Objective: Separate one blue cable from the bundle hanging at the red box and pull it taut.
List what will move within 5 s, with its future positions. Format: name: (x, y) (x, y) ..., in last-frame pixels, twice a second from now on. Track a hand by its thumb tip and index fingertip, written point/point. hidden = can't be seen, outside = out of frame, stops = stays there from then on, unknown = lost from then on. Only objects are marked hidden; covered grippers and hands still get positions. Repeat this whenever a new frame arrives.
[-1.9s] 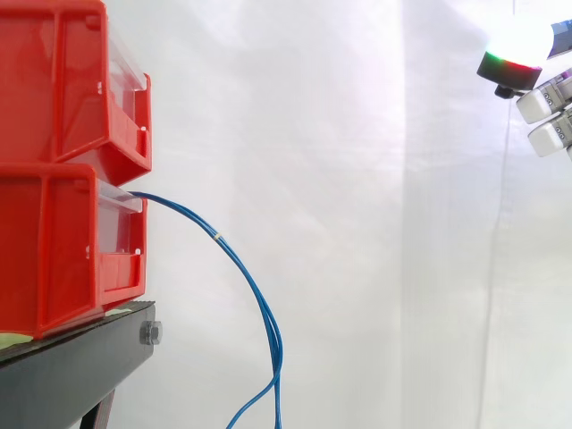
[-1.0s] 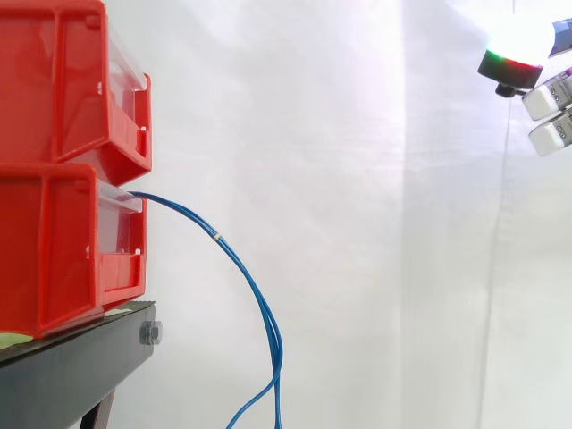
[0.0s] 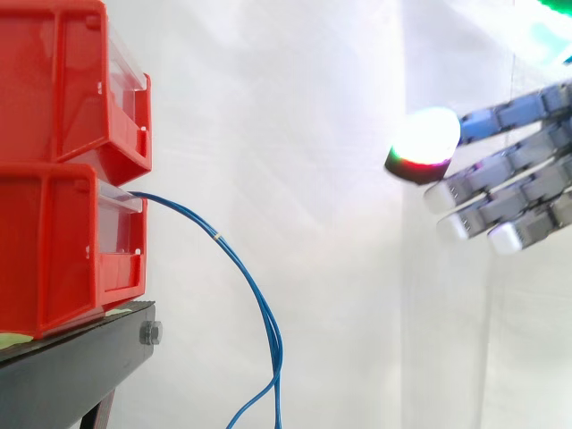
blue cable with tape marker: (249, 278) (249, 278) (249, 278) (249, 278) (252, 278) (250, 278) (248, 278) (251, 278) (258, 276) (265, 275) (271, 270)
plain blue cable: (249, 280) (249, 280) (249, 280) (249, 280) (251, 280) (250, 280) (248, 280) (250, 279) (257, 278) (264, 276) (266, 272)
blue cable with bent end: (256, 289) (256, 289) (256, 289) (256, 289) (258, 289) (256, 289) (255, 289) (257, 288) (265, 287) (273, 285) (282, 282)
five-fingered robot hand: (531, 25)/(422, 139) (473, 149)/(373, 245) (398, 238)/(304, 332) (330, 270)/(229, 378) (305, 256)/(193, 366) (308, 246)/(203, 347) (308, 233)/(207, 325) (308, 225)/(211, 309) (311, 228)/(223, 306) (315, 231)/(234, 304) (309, 219)/(235, 290)

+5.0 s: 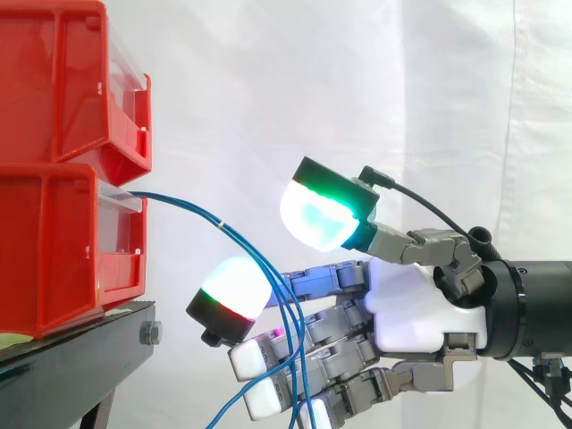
blue cable with tape marker: (271, 270) (312, 243) (323, 235) (328, 235) (333, 235) (330, 234) (331, 233) (334, 231) stops
plain blue cable: (266, 272) (294, 245) (312, 235) (312, 233) (313, 231) (318, 234) (317, 233) (321, 230) (321, 230) (316, 231) (281, 255)
blue cable with bent end: (282, 282) (297, 254) (326, 240) (327, 236) (327, 232) (326, 233) (325, 231) (326, 227) (325, 227) stops
five-fingered robot hand: (309, 219)/(235, 290) (294, 198)/(253, 235) (307, 174)/(271, 232) (298, 176)/(270, 230) (290, 177)/(269, 227) (294, 168)/(266, 226) (296, 183)/(264, 224) (291, 169)/(263, 221) (290, 174)/(263, 221) (294, 183)/(263, 221) (307, 197)/(267, 221)

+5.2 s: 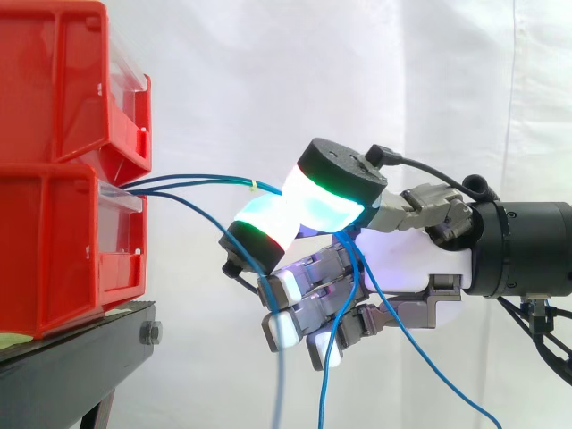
blue cable with tape marker: (339, 231) (335, 230) (331, 229) (333, 231) (326, 229) (319, 230) (315, 232) (315, 232) (317, 231) (315, 232) (312, 233)
plain blue cable: (259, 271) (256, 272) (253, 273) (253, 273) (253, 273) (247, 276) (238, 280) (241, 280) (240, 280) (241, 280) (246, 280)
blue cable with bent end: (324, 220) (321, 222) (317, 223) (323, 224) (322, 226) (302, 243) (271, 270) (270, 272) (269, 272) (266, 273) (258, 277)
five-fingered robot hand: (314, 205)/(269, 220) (307, 197)/(267, 220) (301, 190)/(266, 220) (298, 184)/(265, 221) (290, 173)/(265, 222) (302, 194)/(268, 227) (321, 220)/(272, 234) (293, 174)/(271, 234) (292, 189)/(274, 233) (294, 191)/(275, 235) (298, 198)/(278, 241)

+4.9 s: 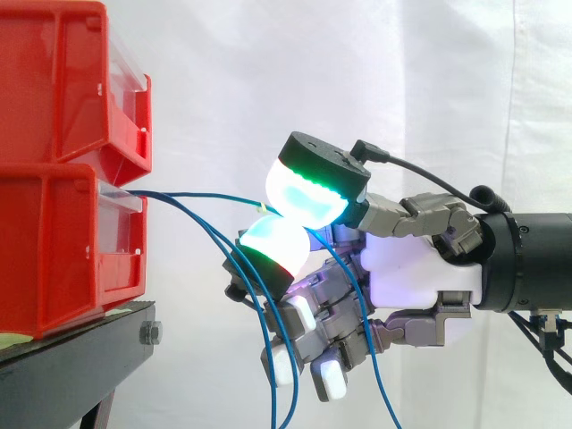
blue cable with tape marker: (312, 232) (310, 234) (308, 236) (307, 238) (307, 238) (307, 238) (308, 237) (309, 237) (309, 239) (304, 240) (301, 242)
blue cable with bent end: (258, 277) (255, 279) (252, 280) stops
five-fingered robot hand: (299, 199)/(278, 240) (296, 192)/(276, 244) (294, 186)/(275, 247) (294, 201)/(274, 249) (294, 204)/(273, 249) (283, 199)/(272, 248) (283, 199)/(272, 248) (286, 201)/(272, 248) (286, 206)/(275, 250) (292, 209)/(277, 253) (295, 206)/(276, 256)

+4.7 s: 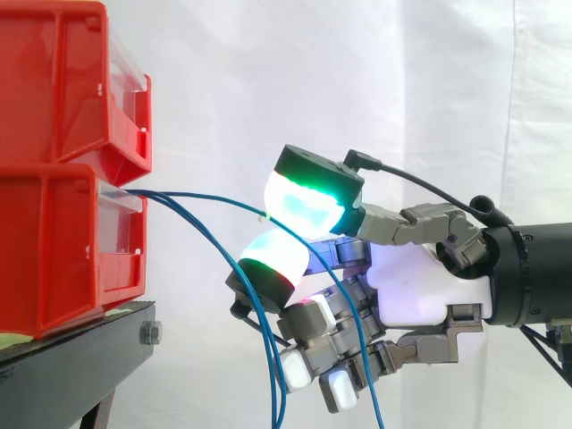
blue cable with tape marker: (301, 240) (302, 243) (302, 245) (302, 248) (313, 246) (324, 243) (334, 234) (342, 219) (338, 220) (337, 220) (337, 232)
five-fingered robot hand: (296, 209)/(277, 254) (294, 204)/(275, 257) (293, 199)/(273, 260) (291, 194)/(271, 263) (291, 193)/(271, 264) (294, 188)/(274, 261) (305, 168)/(287, 243) (311, 153)/(297, 226) (305, 169)/(294, 227) (305, 183)/(297, 228) (310, 201)/(303, 244)

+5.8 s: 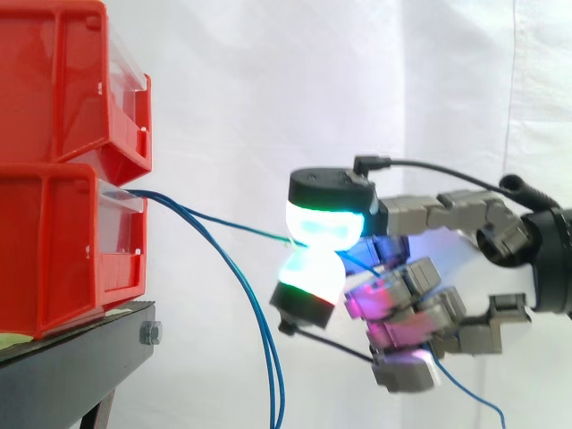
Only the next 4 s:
blue cable with tape marker: (335, 252) (330, 264) (326, 276) (323, 283) stops
five-fingered robot hand: (319, 230)/(312, 270) (326, 243)/(318, 284) (333, 257)/(324, 298) (338, 265)/(328, 307) stops

